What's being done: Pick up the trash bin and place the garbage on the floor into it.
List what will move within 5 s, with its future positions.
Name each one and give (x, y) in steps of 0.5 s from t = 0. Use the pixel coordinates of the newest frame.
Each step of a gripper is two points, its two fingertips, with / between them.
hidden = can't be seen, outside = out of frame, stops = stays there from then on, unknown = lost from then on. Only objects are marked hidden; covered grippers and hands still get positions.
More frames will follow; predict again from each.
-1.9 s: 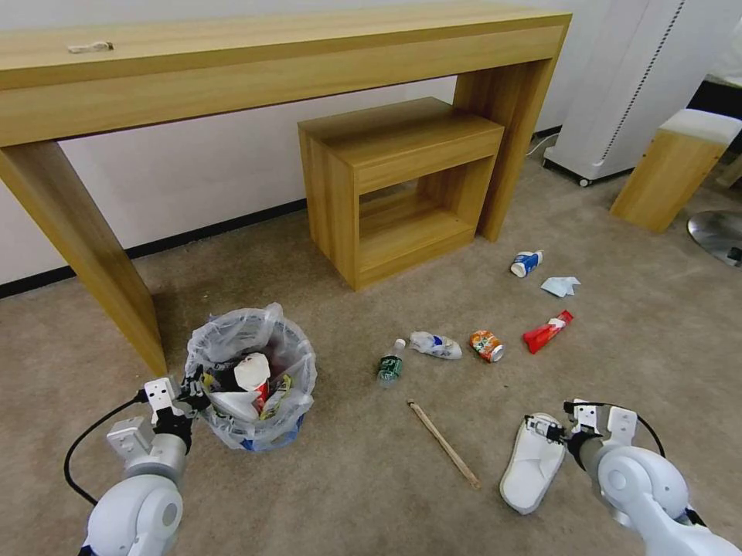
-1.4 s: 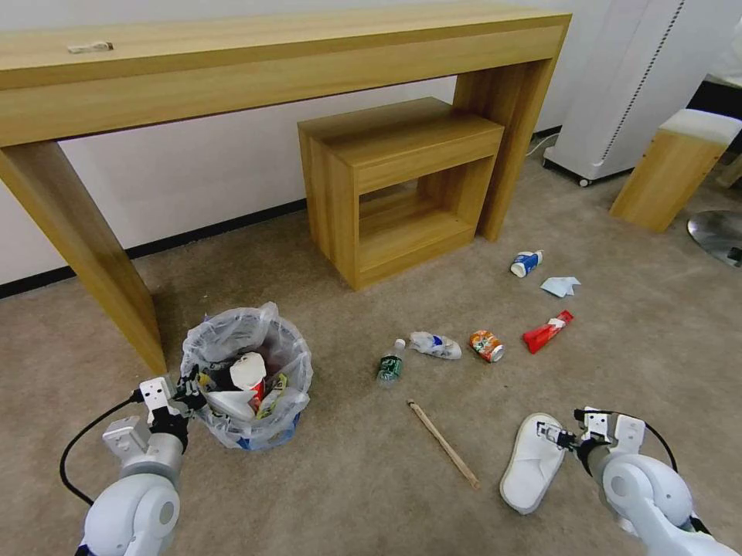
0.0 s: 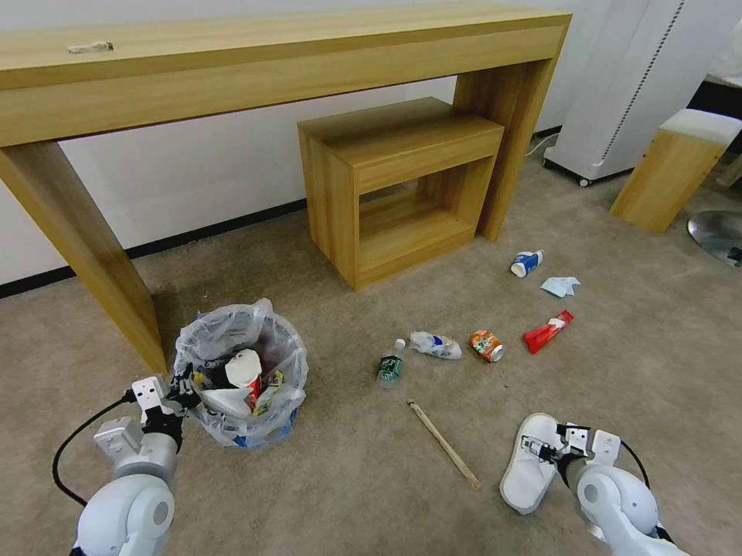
white slipper: (532, 463) (532, 463) (532, 463) (532, 463) (532, 463) (532, 463) (532, 463) (531, 463) (530, 462) (530, 461) (527, 440)
robot's right gripper: (567, 455)/(523, 437) (560, 458)/(518, 439) (553, 460)/(511, 441) (560, 455)/(518, 437) (580, 455)/(535, 437) (568, 459)/(524, 442) (569, 460)/(526, 442) (553, 460)/(523, 448) (542, 454)/(536, 451) (539, 451)/(539, 451) (532, 440)/(532, 440)

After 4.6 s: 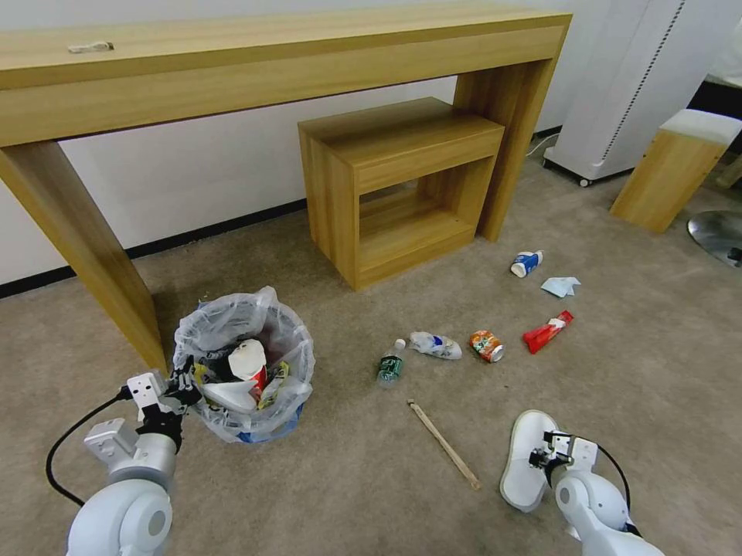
trash bin with plastic liner: (245, 366) (247, 372) (250, 378) (258, 386) (267, 394) (278, 400) (293, 400) (301, 404) (307, 410) (317, 416) (323, 417)
white slipper: (530, 461) (526, 435) (521, 406) (511, 360) (498, 321) (478, 299) (452, 284) (429, 282) (402, 279) (354, 279) (299, 293)
robot's left gripper: (192, 359)/(193, 359) (193, 366)/(194, 366) (197, 370)/(198, 369) (207, 373)/(208, 373) (220, 382)/(221, 382) (227, 385)/(228, 385) (244, 385)/(245, 385) (252, 385)/(253, 385) (258, 393)/(259, 393) (270, 395)/(270, 394) (273, 394)/(274, 393)
robot's right gripper: (538, 450)/(538, 450) (532, 434)/(532, 434) (530, 401)/(530, 401) (518, 363)/(518, 363) (506, 310)/(506, 310) (484, 286)/(484, 286) (457, 274)/(457, 274) (436, 274)/(435, 274) (411, 270)/(410, 270) (357, 273)/(357, 273) (304, 286)/(304, 286)

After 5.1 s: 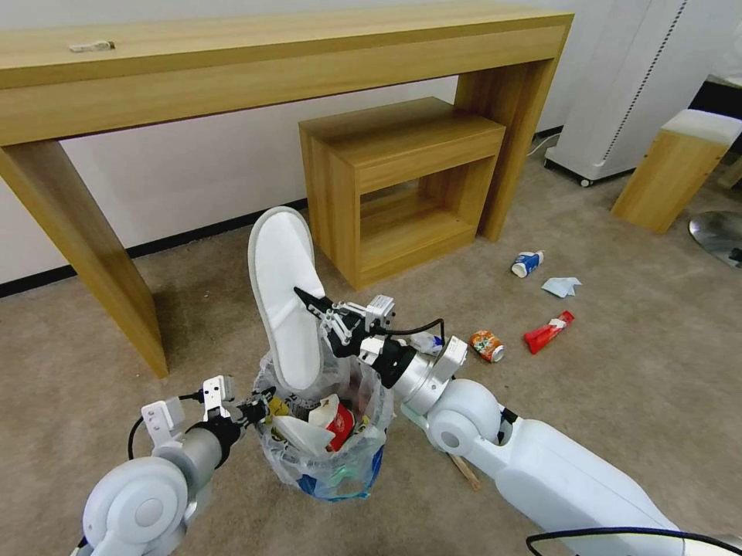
trash bin with plastic liner: (323, 417) (323, 416) (326, 417) (328, 417) (328, 415) (325, 413) (322, 410) (318, 407) (309, 399) (302, 392) (298, 392)
white slipper: (288, 297) (286, 313) (289, 321) (294, 321) (303, 333) (310, 354) (312, 363) (314, 373) (305, 368) (298, 364) (294, 363)
robot's left gripper: (274, 393)/(275, 393) (275, 390)/(275, 389) (278, 387)/(278, 387) (279, 385)/(279, 385) (279, 383)/(280, 383) (276, 380)/(277, 379) (275, 381)/(276, 380) (268, 385)/(269, 385) (261, 386)/(262, 385) (251, 378)/(252, 378) (248, 378)/(249, 378)
robot's right gripper: (300, 289)/(300, 289) (296, 305)/(296, 305) (298, 314)/(298, 314) (302, 314)/(302, 314) (313, 318)/(313, 318) (325, 309)/(307, 329) (342, 303)/(309, 341) (364, 280)/(328, 311) (407, 252)/(368, 272) (461, 277)/(419, 292) (471, 311)/(429, 327)

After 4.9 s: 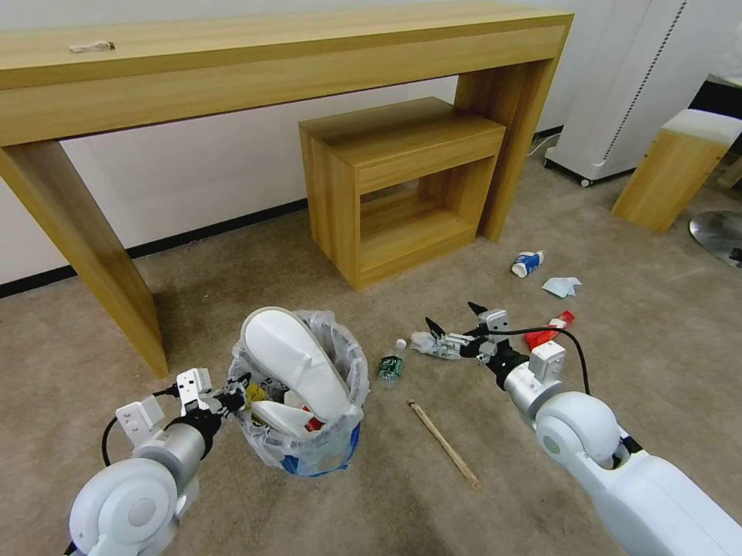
robot's right gripper: (470, 306)/(428, 321) (472, 347)/(432, 364) (482, 397)/(443, 416) (482, 430)/(445, 448) (478, 449)/(443, 467) (482, 456)/(449, 473) (481, 460)/(449, 476) (476, 464)/(444, 480) (471, 470)/(440, 486) (468, 471)/(438, 487) (464, 470)/(443, 481)

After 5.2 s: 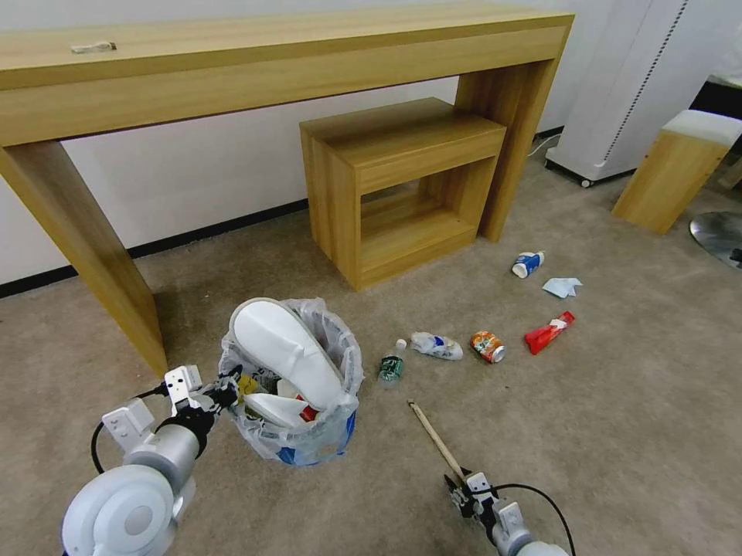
trash bin with plastic liner: (292, 381) (293, 380) (293, 382) (294, 389) (300, 394) (307, 400) (314, 405) (314, 405) stops
white slipper: (288, 354) (288, 354) (289, 356) (290, 362) (296, 366) (303, 372) (310, 378) (310, 377) (308, 375) stops
wooden stick: (441, 445) (440, 444) (442, 423) (448, 372) (441, 316) (411, 276) (372, 240) (321, 262) (281, 292) (270, 308) (272, 319)
robot's left gripper: (241, 370)/(242, 370) (242, 369)/(242, 369) (242, 371)/(243, 370) (243, 377)/(244, 377) (250, 382)/(250, 381) (260, 389)/(261, 389) (265, 392)/(266, 392) (265, 390)/(266, 390) (263, 388)/(264, 388) stops
robot's right gripper: (461, 471)/(447, 478) (457, 475)/(456, 475) (455, 469)/(455, 469) (460, 411)/(460, 411) (454, 355)/(454, 355) (427, 316)/(426, 316) (388, 294)/(388, 294) (340, 320)/(340, 320) (311, 355)/(311, 355) (304, 368)/(304, 368) (306, 378)/(306, 378)

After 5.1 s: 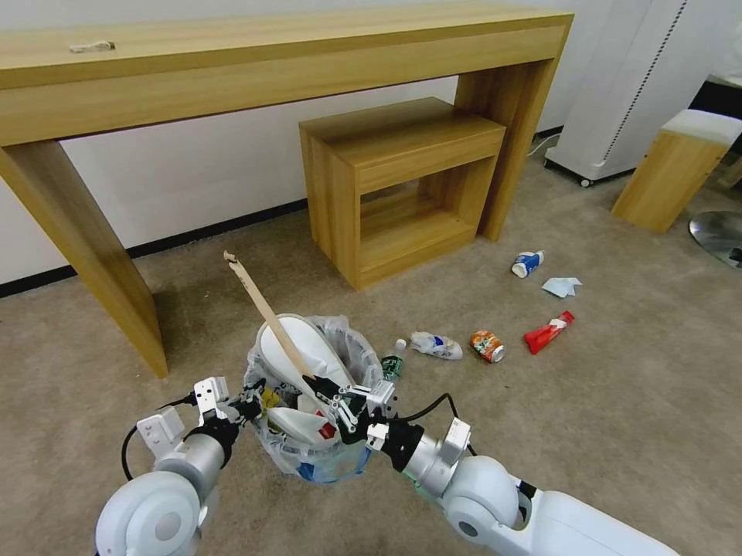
trash bin with plastic liner: (314, 398) (315, 397) (315, 396) (315, 396) (312, 398) (310, 400) (305, 399) (288, 387) (258, 377) (239, 373) (235, 371)
white slipper: (311, 370) (311, 368) (312, 367) (311, 367) (309, 370) (307, 372) (301, 372) (283, 362) (253, 353) (234, 350) (231, 347)
wooden stick: (272, 321) (275, 340) (278, 358) (282, 375) (288, 389) (291, 401) (286, 401) (270, 392) (240, 384) (222, 382) (218, 379)
robot's left gripper: (264, 384)/(265, 384) (264, 383)/(264, 382) (265, 380)/(265, 380) (265, 380)/(266, 380) (266, 382)/(267, 381) (260, 387)/(261, 387) (256, 386)/(257, 386) (241, 378)/(241, 378) (204, 372)/(205, 372) (186, 371)/(187, 370) (186, 372)/(187, 371)
robot's right gripper: (307, 379)/(307, 379) (315, 377)/(315, 377) (314, 391)/(312, 393) (320, 385)/(300, 408) (333, 373)/(297, 411) (358, 320)/(319, 347) (413, 262)/(373, 276) (485, 263)/(441, 265) (516, 292)/(471, 289) (527, 304)/(481, 303) (528, 306)/(487, 307)

